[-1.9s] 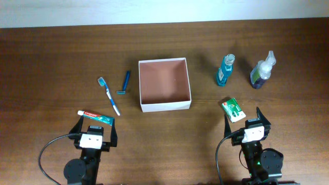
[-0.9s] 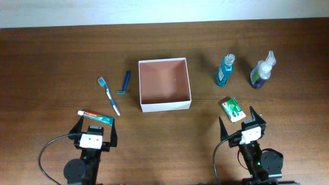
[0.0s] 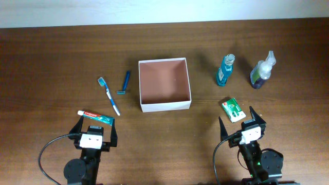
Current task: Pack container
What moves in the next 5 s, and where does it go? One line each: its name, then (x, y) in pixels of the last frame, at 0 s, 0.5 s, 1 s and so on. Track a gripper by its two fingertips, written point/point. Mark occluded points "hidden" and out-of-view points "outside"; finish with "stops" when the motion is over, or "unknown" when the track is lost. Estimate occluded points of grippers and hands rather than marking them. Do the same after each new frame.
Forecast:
robot's right gripper: (221, 118)/(247, 109) (217, 118)/(244, 106) (238, 93)/(272, 85) (226, 57)/(255, 52) (217, 55)/(242, 52) (222, 50)/(242, 47) (225, 52)/(245, 53) (226, 58)/(238, 59) (219, 59)/(232, 57) (220, 58)/(232, 56) (224, 57)/(230, 56)

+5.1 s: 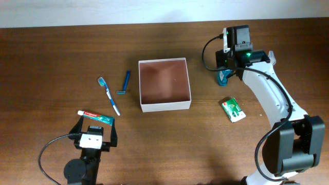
blue mouthwash bottle: (225, 70) (210, 61) (198, 59) (186, 61) (177, 61) (178, 65) (179, 67) (181, 68) (182, 70) (182, 72) (182, 73)
robot's right gripper: (224, 57)/(230, 56) (210, 49)/(215, 47) (189, 37)/(194, 35) (181, 37)/(187, 36) (173, 43)/(178, 42) (172, 48)/(177, 47) (173, 50)/(178, 49) (174, 52)/(179, 50) (177, 51)/(181, 49) (175, 51)/(183, 49) (173, 52)/(185, 49)

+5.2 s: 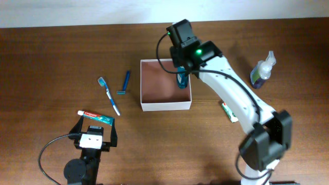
robot's right gripper: (181, 52)/(194, 49) (237, 45)/(263, 48) (272, 49)/(299, 57) (265, 56)/(291, 59) (265, 56)/(286, 59) (264, 57)/(281, 59) (262, 59)/(278, 61) (265, 59)/(274, 60) (262, 59)/(278, 61) (264, 59)/(275, 61) (266, 60)/(273, 61)

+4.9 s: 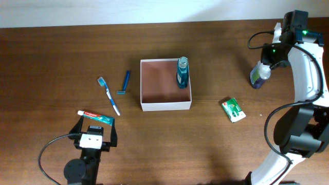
clear pump bottle with purple liquid: (262, 72) (261, 70) (248, 67) (211, 74) (183, 79) (175, 82) (175, 84) (176, 84) stops
robot's right gripper: (266, 60)/(273, 61) (265, 61)/(271, 61) (262, 49)/(268, 49) (213, 62)/(220, 61) (185, 64)/(191, 62) (168, 67)/(173, 65) (169, 75)/(173, 71) (170, 77)/(173, 73) (172, 80)/(176, 76) (174, 81)/(184, 71) (168, 84)/(181, 70)

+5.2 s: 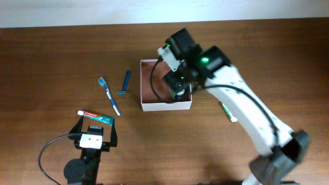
robot's right gripper: (171, 82)/(186, 68) (218, 79)/(243, 71) (228, 99)/(246, 98) (228, 108)/(240, 107) (227, 110)/(239, 109) (230, 109)/(236, 109) (228, 107)/(233, 106) (228, 106)/(234, 106) (226, 105)/(238, 104) (222, 106)/(240, 104) (223, 111)/(237, 109)

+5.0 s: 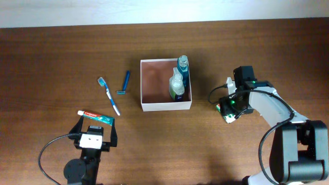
robot's right gripper: (223, 111)/(237, 109) (224, 110)/(234, 109) (222, 109)/(232, 108) (225, 108)/(228, 108) (226, 105)/(227, 105) (227, 106)/(227, 106) (227, 106)/(227, 106) (227, 104)/(227, 104) (217, 104)/(238, 104) (212, 106)/(234, 104) (212, 107)/(234, 104)

